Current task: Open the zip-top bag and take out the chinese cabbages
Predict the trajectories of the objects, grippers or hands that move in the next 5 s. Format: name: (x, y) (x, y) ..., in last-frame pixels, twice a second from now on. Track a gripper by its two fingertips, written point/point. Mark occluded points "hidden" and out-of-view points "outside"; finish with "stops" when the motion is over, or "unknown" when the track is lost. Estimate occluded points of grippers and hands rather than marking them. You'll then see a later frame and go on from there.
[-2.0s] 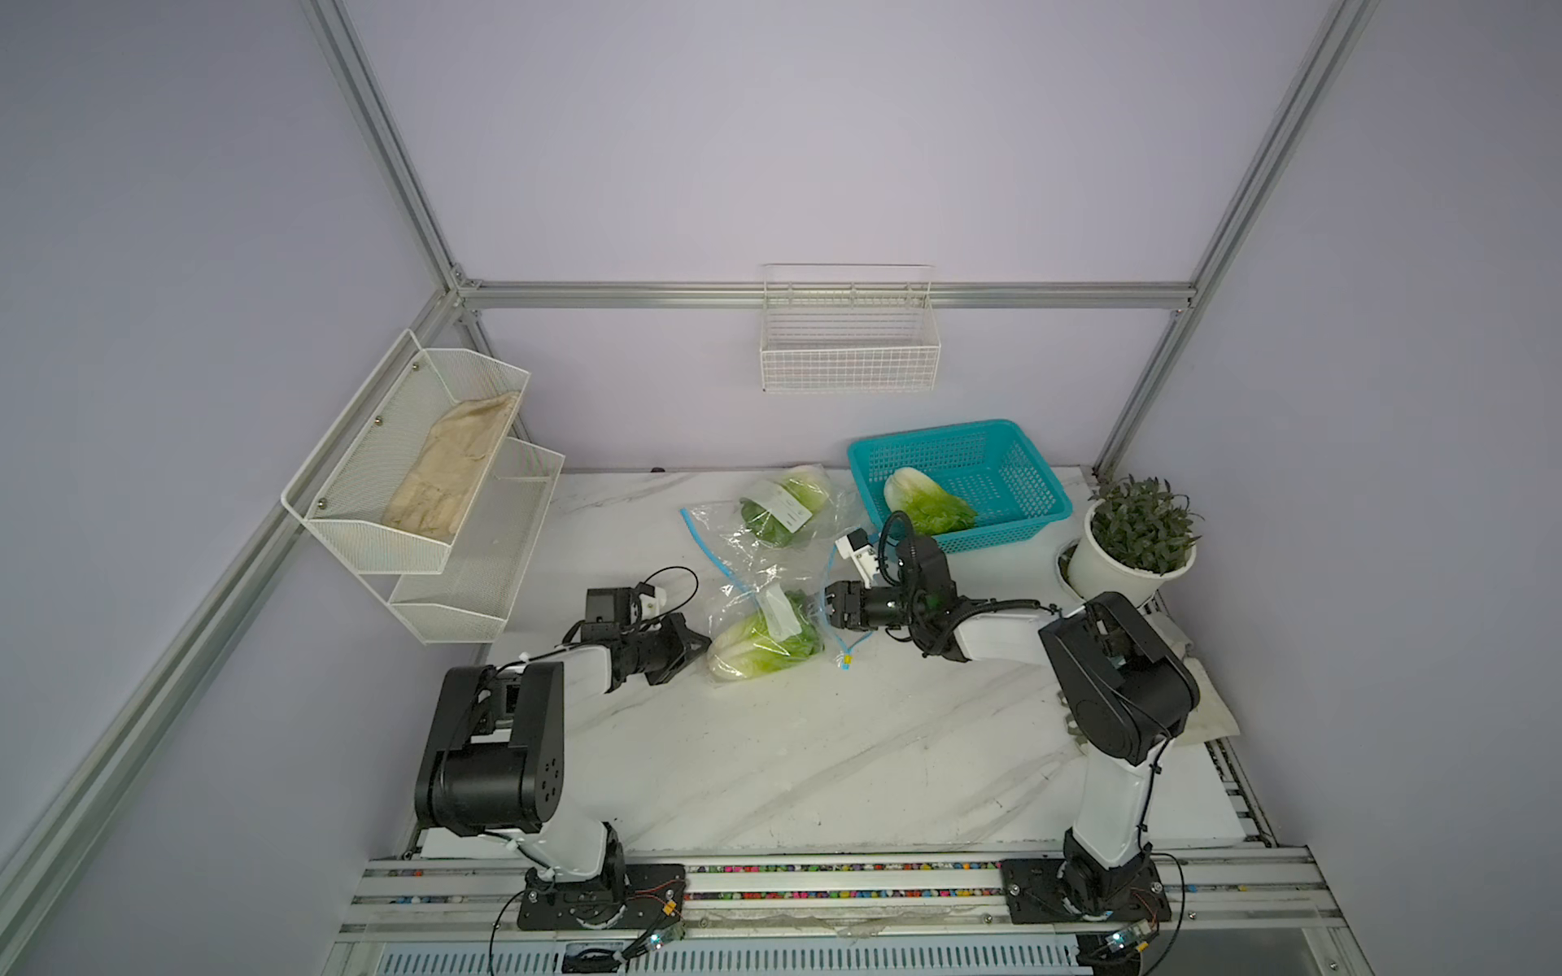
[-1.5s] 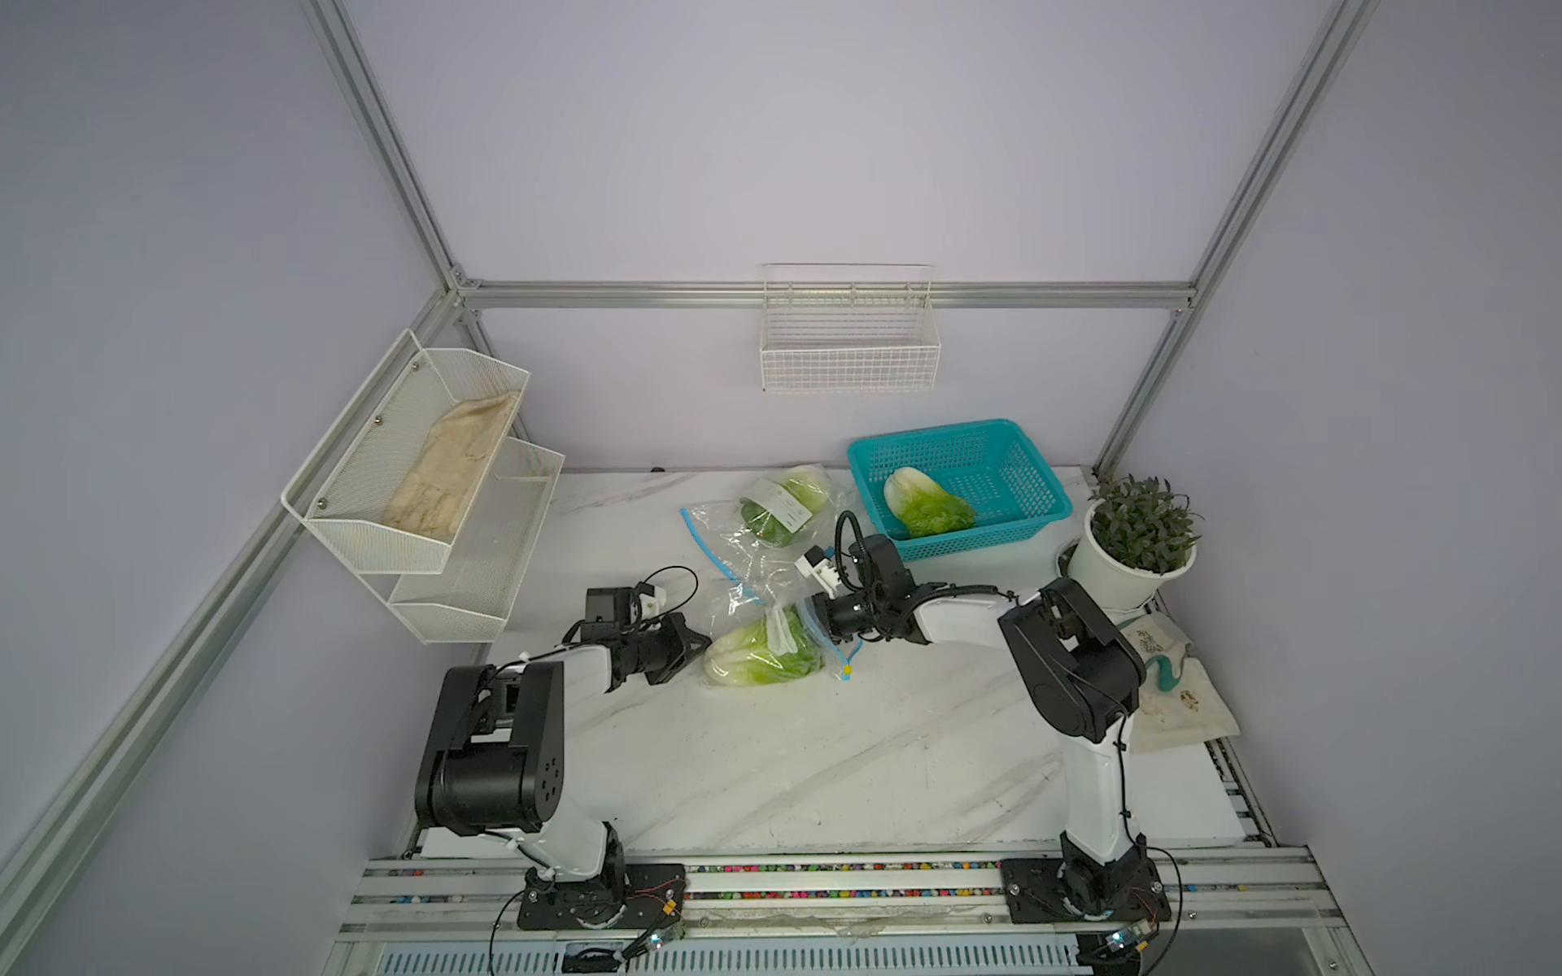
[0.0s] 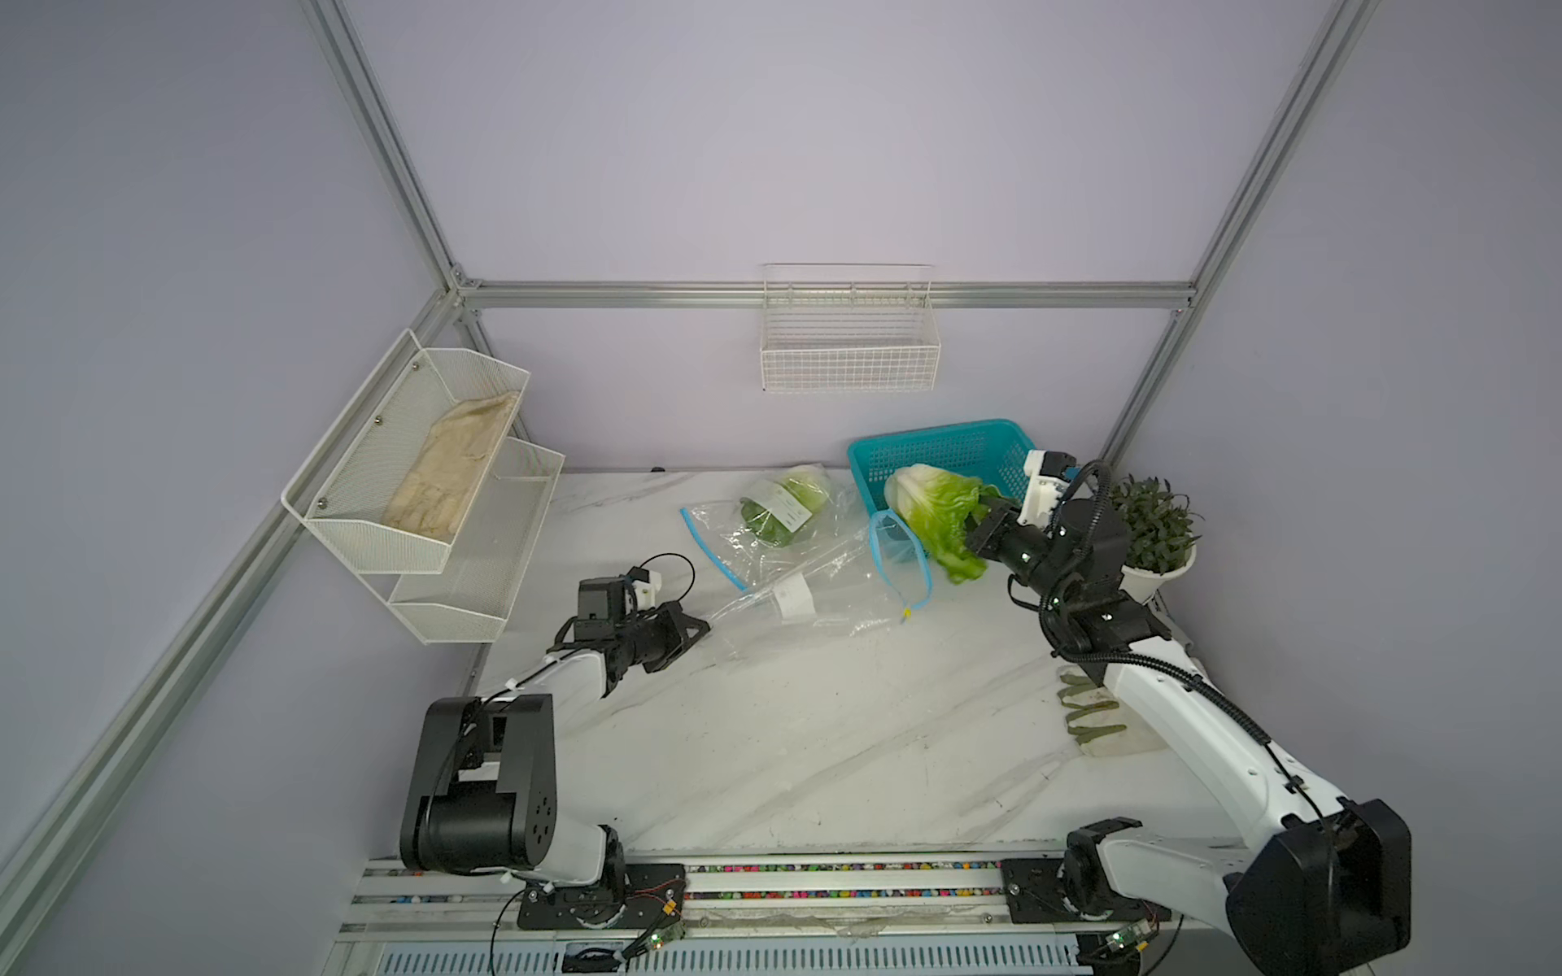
chinese cabbage: (952, 525) (983, 460) (966, 463) (948, 480) (935, 492) (955, 495) stops
chinese cabbage: (928, 503) (928, 503) (914, 493) (899, 490) (882, 495) stops
clear zip-top bag: (823, 588) (786, 617) (743, 618) (735, 617) (735, 617) (712, 620) (703, 627) (710, 631) (714, 642) (722, 654) (708, 659)
robot's left gripper: (707, 628)/(707, 627) (680, 621)/(680, 620) (627, 622)/(628, 621) (622, 629)/(623, 628) (623, 627)/(624, 626) (599, 634)/(600, 633) (542, 659)/(588, 614) (619, 638)/(676, 613) (662, 595)/(713, 573) (686, 636)/(711, 625) (657, 643)/(685, 627)
robot's right gripper: (965, 496)/(967, 496) (992, 438)/(994, 439) (962, 451)/(964, 452) (942, 474)/(944, 475) (921, 481)/(941, 491) (942, 466)/(968, 474) (853, 507)/(881, 507) (766, 558)/(779, 557) (774, 629)/(780, 628) (760, 555)/(795, 559) (749, 563)/(778, 570)

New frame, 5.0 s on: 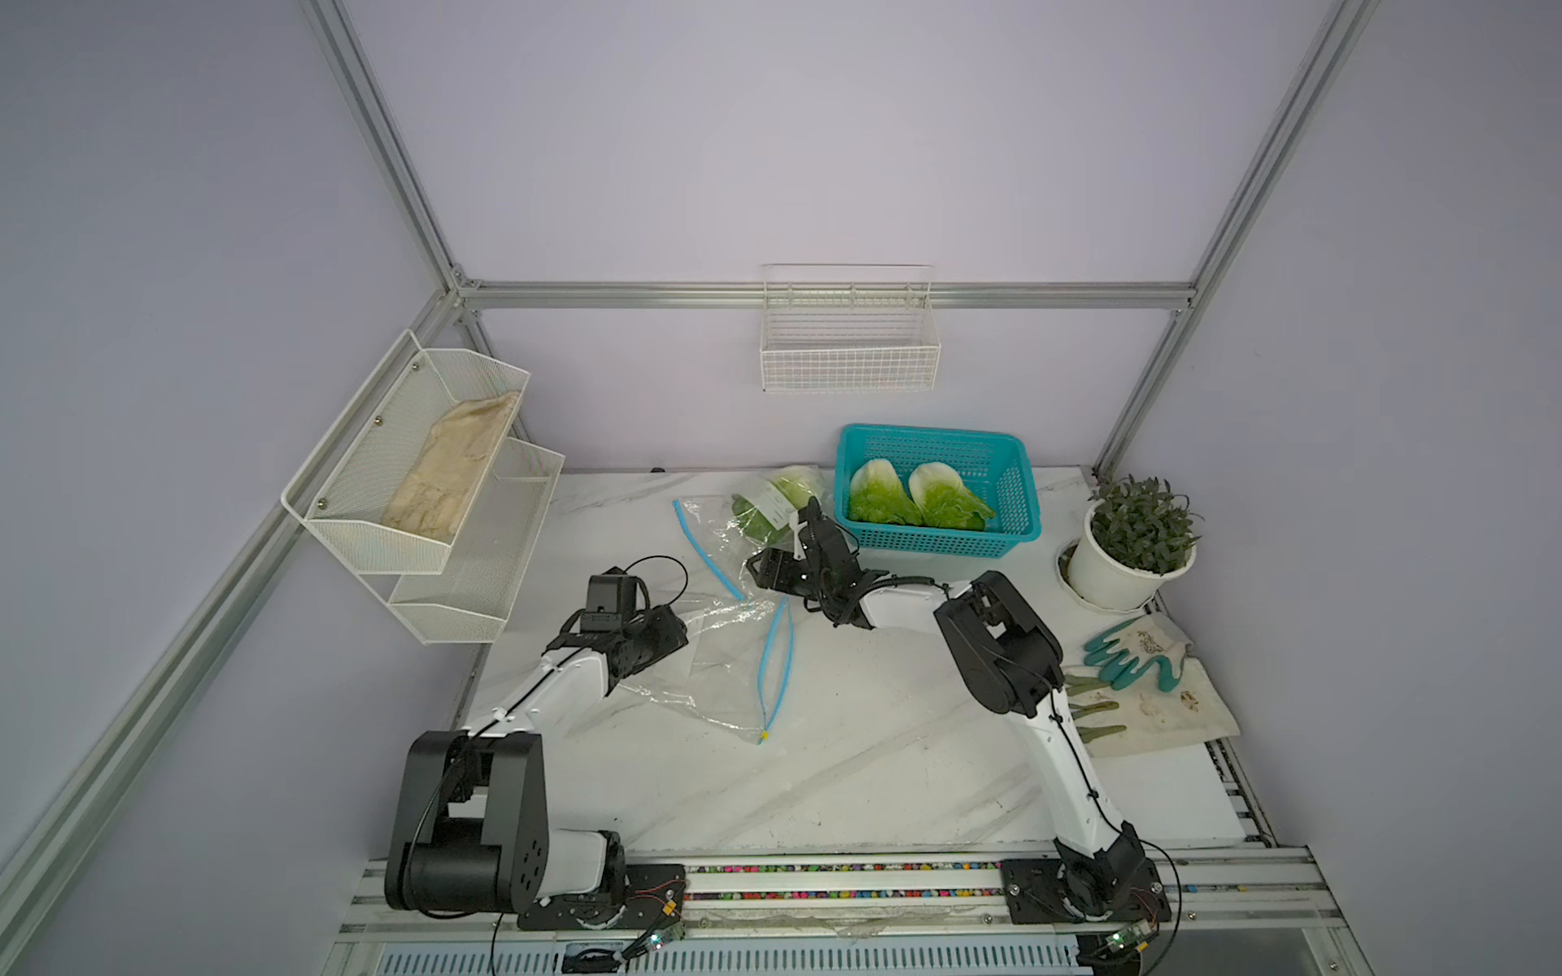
chinese cabbage: (776, 508) (771, 508) (759, 538) (776, 556) (804, 557) (810, 559) (810, 558) (810, 551) (779, 513) (817, 528) (820, 605)
clear zip-top bag: (708, 659) (696, 651) (720, 629) (719, 636) (735, 630) (739, 627) (740, 628) (744, 634) (751, 654) stops
clear zip-top bag: (754, 525) (749, 517) (735, 538) (758, 551) (787, 552) (796, 551) (800, 550) (808, 542) (789, 509) (834, 516) (832, 583)
robot's left gripper: (657, 643)/(685, 627) (644, 630)/(679, 612) (629, 588)/(682, 574) (656, 539)/(716, 547) (709, 485)/(741, 531) (743, 484)/(759, 525) (762, 506)/(763, 509) (761, 483)/(762, 485) (772, 403)/(773, 404) (811, 427)/(811, 429) (814, 503)/(815, 505)
robot's right gripper: (749, 563)/(778, 570) (746, 555)/(748, 555) (763, 500)/(764, 500) (778, 516)/(779, 516) (799, 510)/(800, 511) (797, 512)/(798, 513) (802, 510)/(802, 510) (856, 485)/(872, 496) (886, 526)/(907, 528) (900, 538)/(921, 534) (907, 542)/(929, 533)

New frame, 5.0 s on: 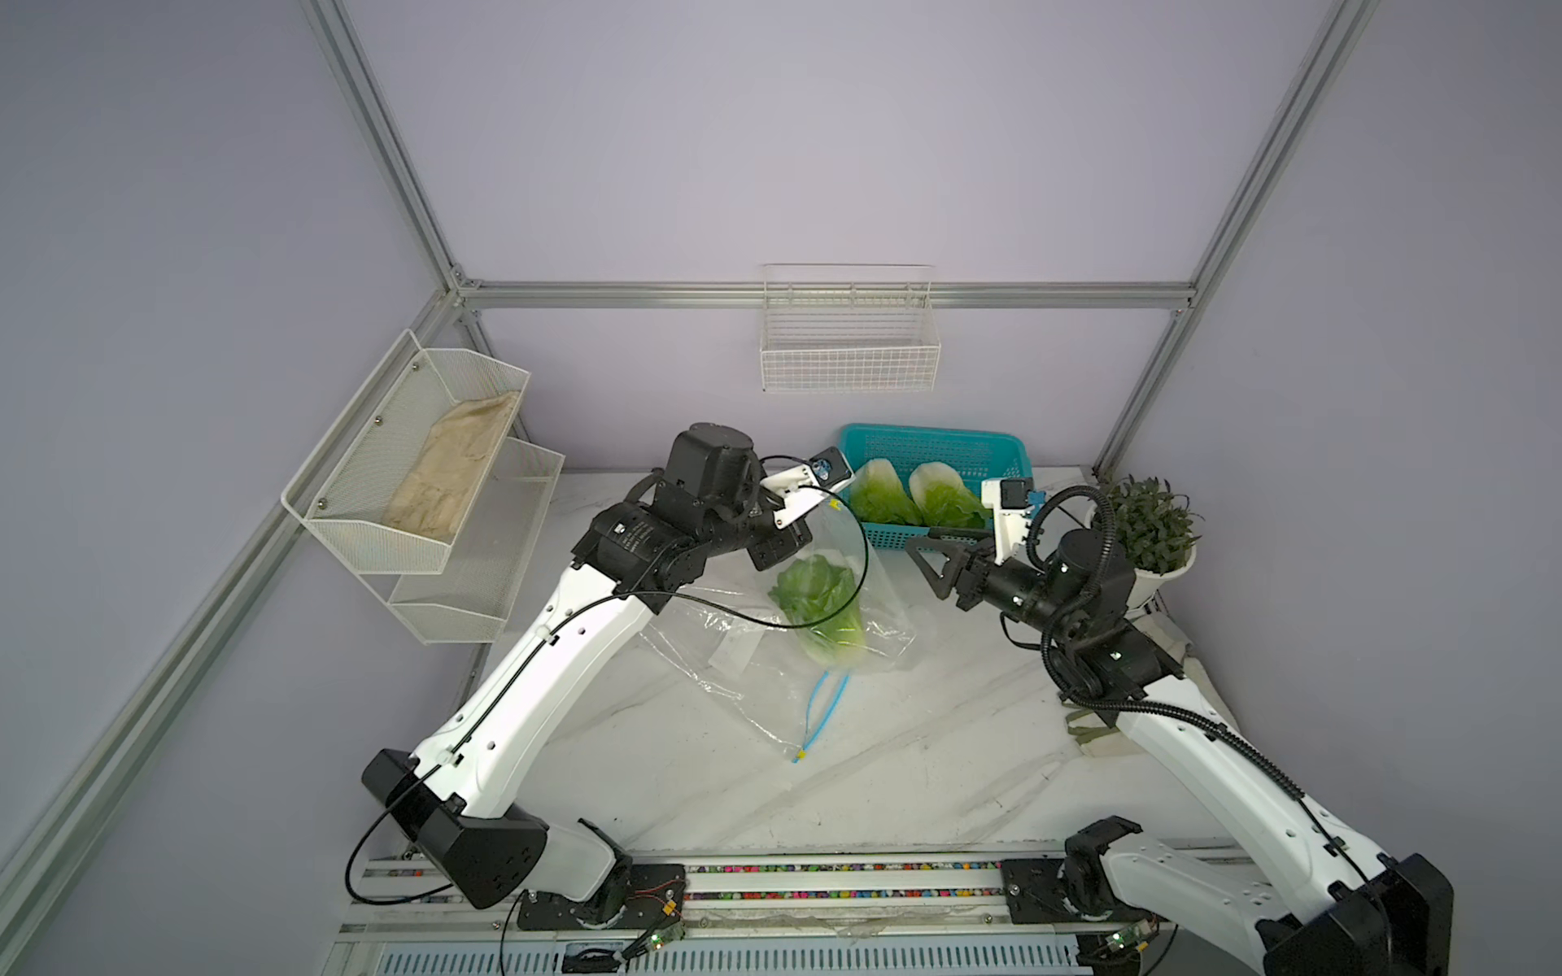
chinese cabbage: (820, 605) (798, 639) stops
clear zip-top bag: (832, 583) (810, 610) (810, 610) (810, 610) (810, 610) (810, 612) (807, 620) (805, 625) (804, 622) (801, 615) (802, 604)
robot's left gripper: (814, 503)/(815, 505) (820, 539)/(821, 541) (822, 543)/(822, 544) (820, 542)/(821, 543) (821, 539)/(822, 541) (813, 516)/(840, 561) (831, 512)/(841, 547) (852, 531)/(856, 553) (858, 542)/(859, 550) (848, 546)/(849, 550) (802, 549)/(803, 552)
robot's right gripper: (907, 542)/(929, 533) (861, 552)/(883, 521) (832, 546)/(842, 530) (836, 544)/(842, 533) (837, 544)/(840, 539) (835, 548)/(836, 546) (845, 562)/(845, 560) (845, 567)/(845, 565) (845, 564)/(845, 562) (854, 556)/(855, 554) (873, 531)/(873, 530)

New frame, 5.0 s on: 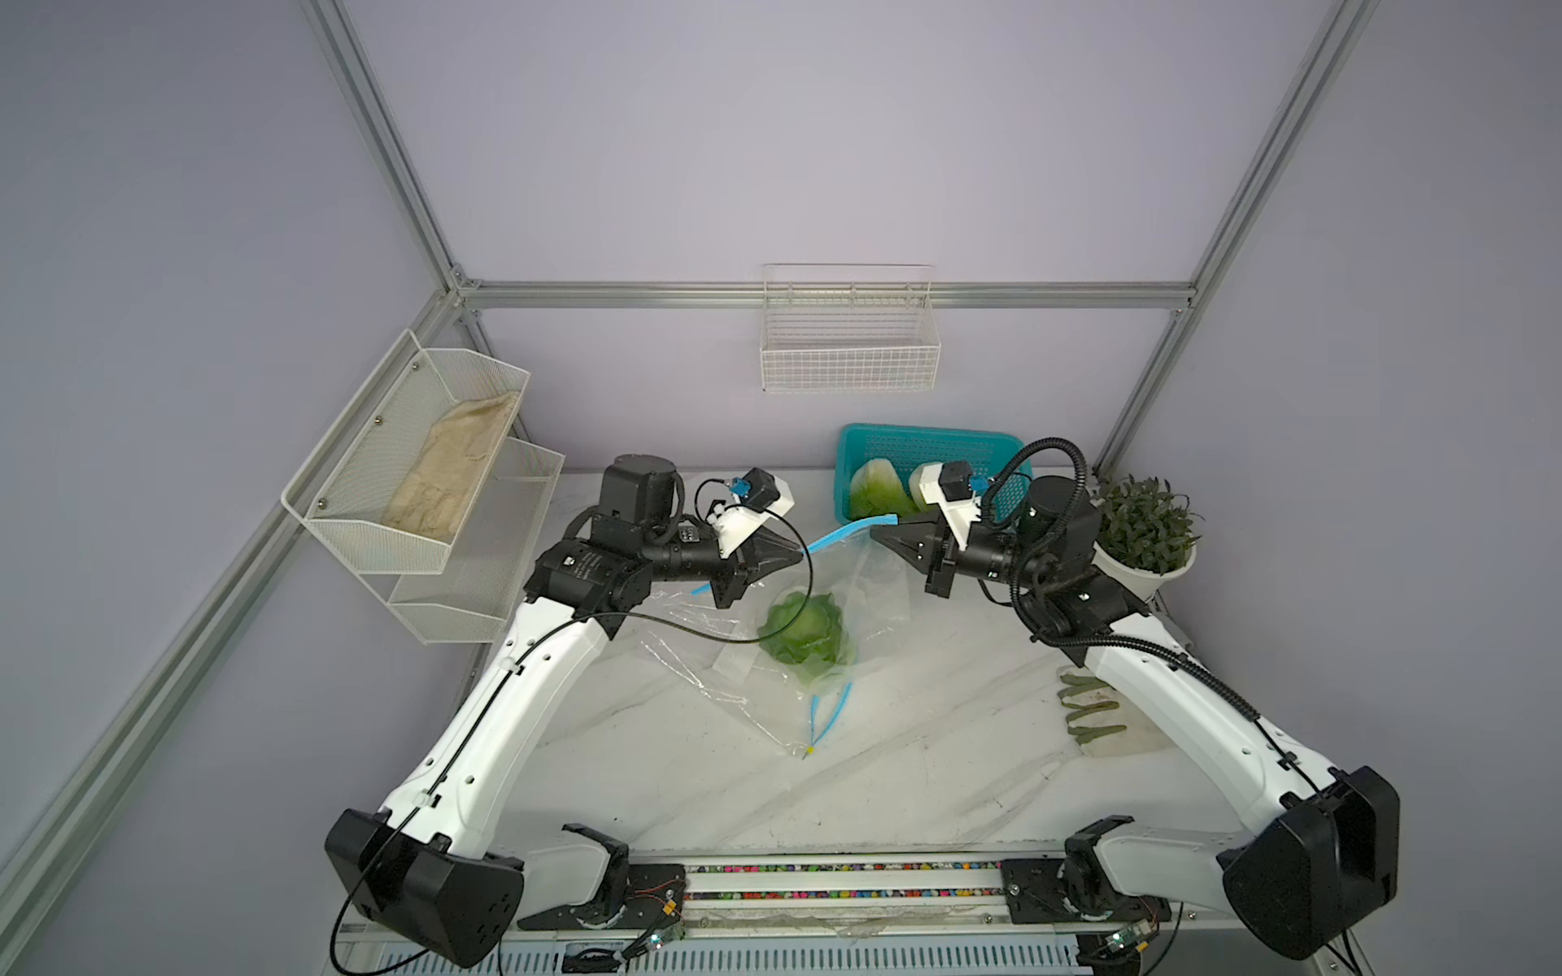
chinese cabbage: (805, 634) (823, 630) (827, 617) (839, 621) (850, 624) (852, 625) (852, 625) (852, 625) (845, 618) (800, 591) (780, 607)
clear zip-top bag: (803, 603) (820, 595) (827, 583) (842, 587) (857, 590) (859, 590) (859, 590) (859, 590) (847, 580) (801, 551) (787, 573)
robot's left gripper: (799, 550)/(800, 554) (765, 575)/(766, 579) (744, 589)/(746, 593) (767, 585)/(769, 589) (785, 580)/(787, 584) (791, 581)/(793, 586) (786, 540)/(817, 586) (840, 509)/(868, 533) (857, 514)/(858, 515) (796, 482)/(797, 483) (732, 493)/(734, 494)
robot's right gripper: (874, 529)/(875, 528) (889, 508)/(890, 507) (899, 500)/(899, 498) (901, 507)/(926, 486) (880, 537)/(897, 541) (868, 545)/(873, 551) (872, 544)/(873, 545) (869, 547)/(870, 547) (867, 547)/(869, 548) (804, 508)/(805, 508) (768, 549)/(769, 549)

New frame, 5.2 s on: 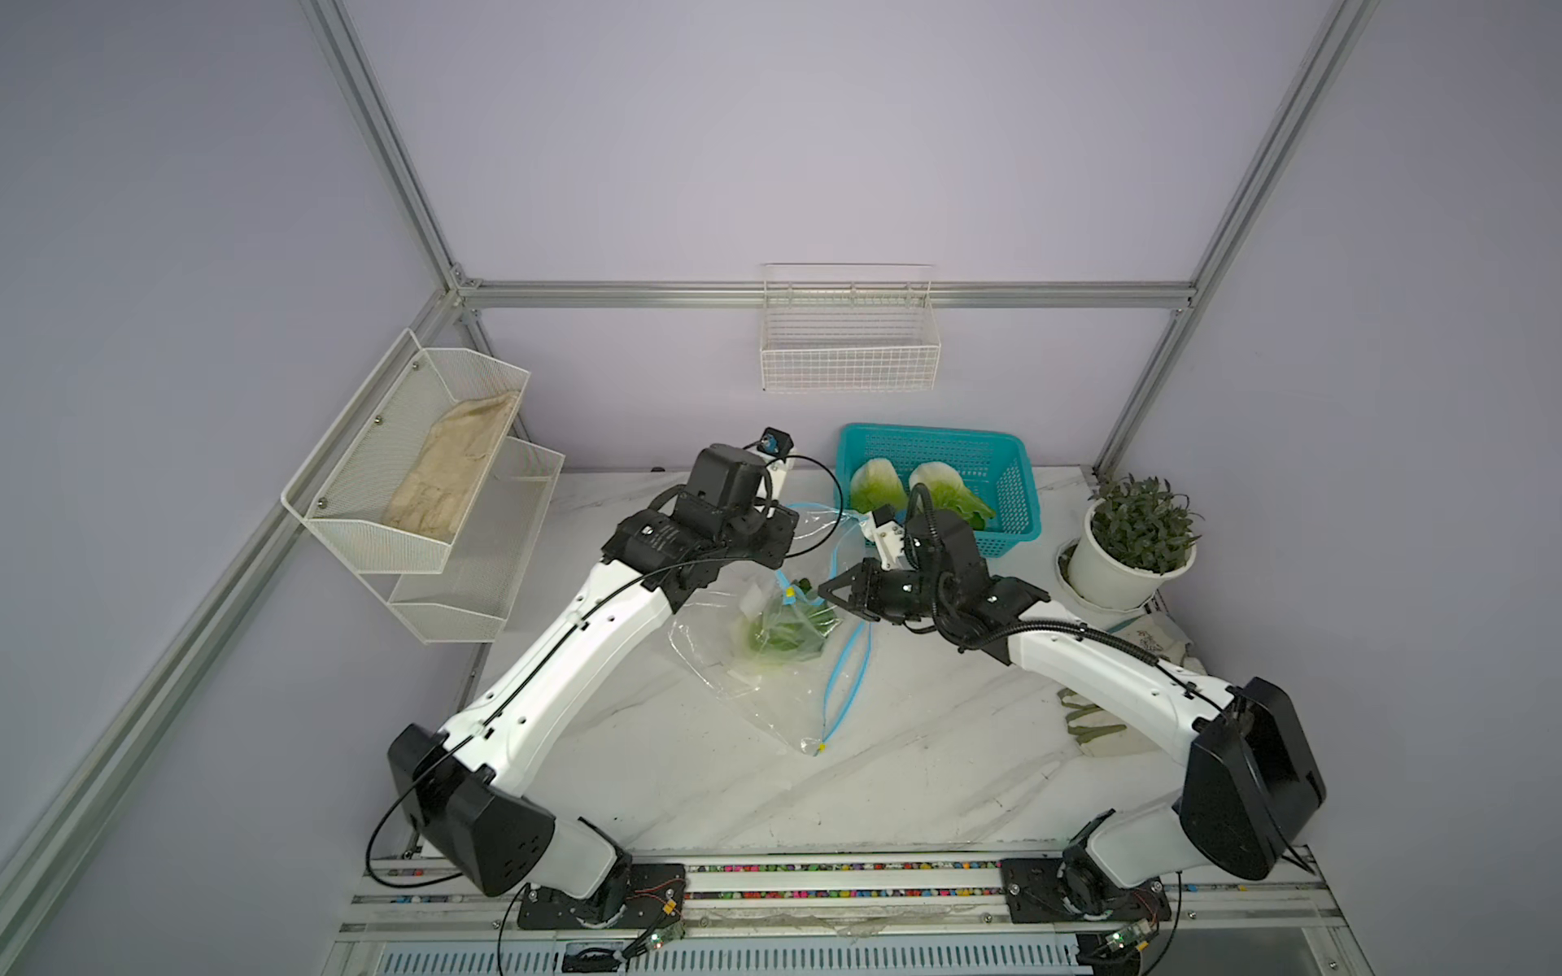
chinese cabbage: (783, 627) (807, 631) (814, 632) (813, 633) (813, 638) (812, 650) (807, 655) stops
clear zip-top bag: (793, 598) (824, 602) (832, 603) (831, 604) (826, 615) (830, 636) (830, 645) (829, 655) (823, 659) (825, 655) (829, 644)
robot's left gripper: (780, 517)/(782, 517) (826, 525)/(828, 525) (863, 525)/(864, 526) (876, 528)/(877, 528) (893, 538)/(895, 538) (848, 517)/(896, 540) (725, 590)/(762, 587) (745, 634)/(766, 629) (754, 632)/(766, 629) (756, 633)/(767, 630) (740, 636)/(770, 628)
robot's right gripper: (820, 590)/(822, 591) (888, 590)/(889, 591) (921, 574)/(935, 584) (878, 559)/(886, 566) (851, 573)/(862, 582) (866, 619)/(878, 627) (864, 641)/(871, 645) (853, 658)/(862, 665) (833, 665)/(846, 673) (830, 659)/(842, 667) (813, 657)/(815, 658)

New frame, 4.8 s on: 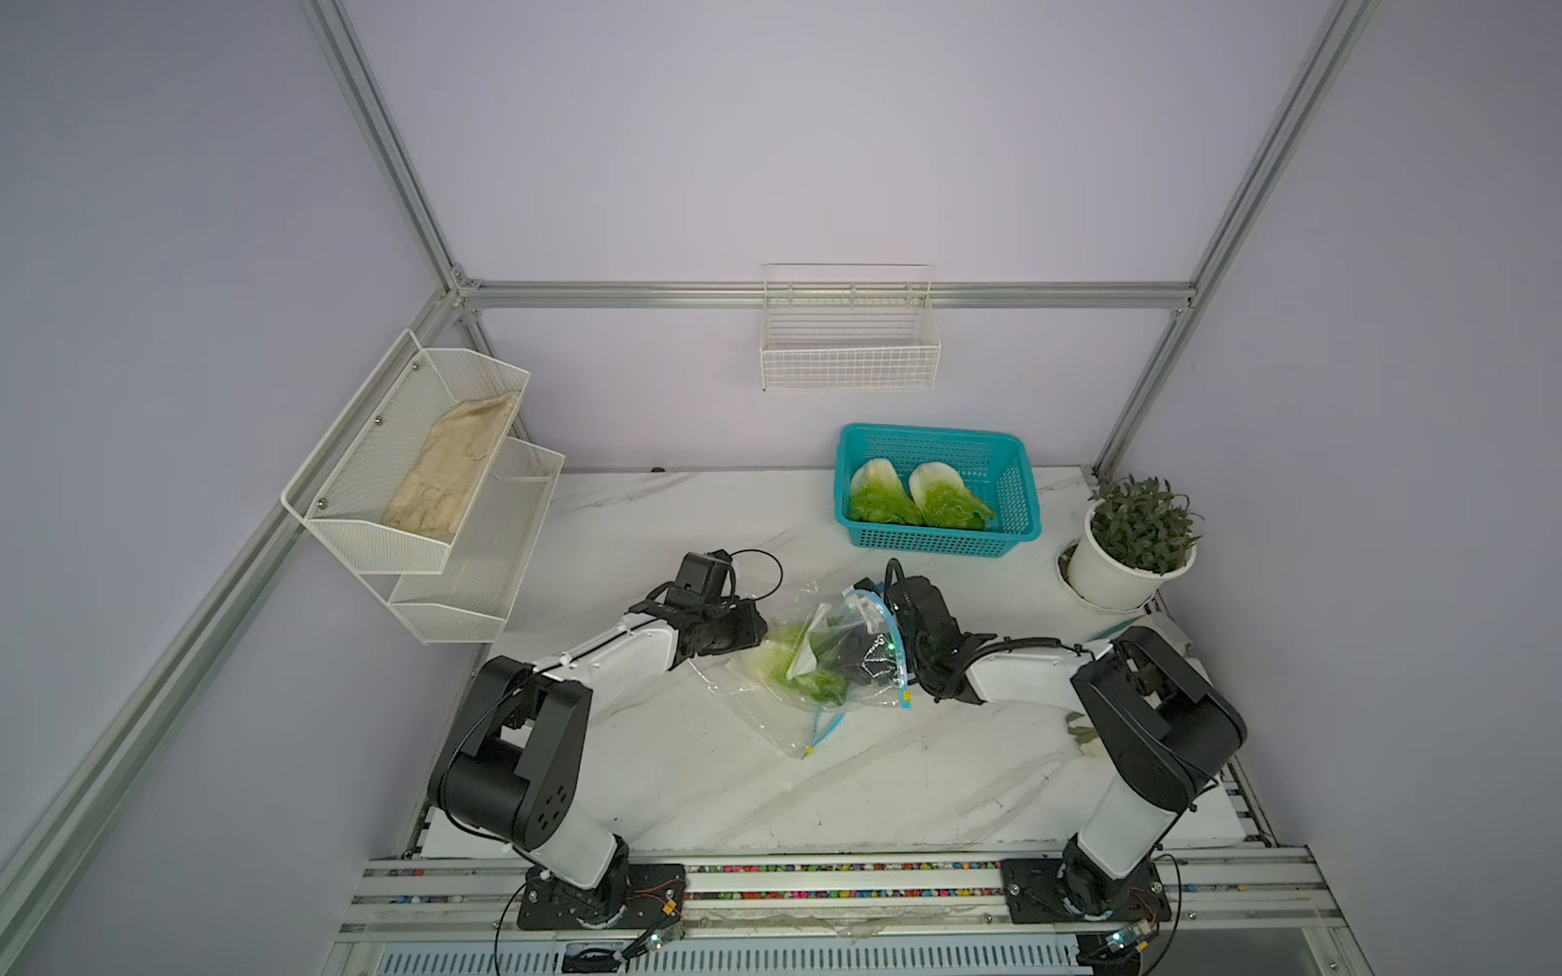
chinese cabbage: (798, 661) (810, 651) (813, 649) (842, 640) (881, 614) (869, 639) (857, 642) (854, 642) (868, 615) (899, 586) (935, 549)
clear zip-top bag: (825, 647) (837, 639) (837, 639) (830, 639) (837, 621) (849, 637) (847, 630) (844, 632) (838, 615) (816, 593) (798, 569)
robot's left gripper: (754, 633)/(768, 629) (731, 649)/(768, 632) (754, 645)/(755, 644) (726, 643)/(727, 642) (689, 630)/(690, 629) (683, 618)/(722, 597) (750, 587)/(788, 602) (783, 577)/(784, 577) (738, 566)/(739, 566) (721, 564)/(722, 564) (688, 563)/(689, 563)
robot's right gripper: (810, 659)/(816, 663) (824, 653)/(826, 653) (830, 652)/(832, 653) (849, 641)/(850, 642) (896, 618)/(897, 619) (884, 638)/(885, 639) (872, 638)/(873, 639) (872, 642)/(873, 642) (890, 618)/(892, 618) (909, 605)/(911, 605) (968, 523)/(970, 523)

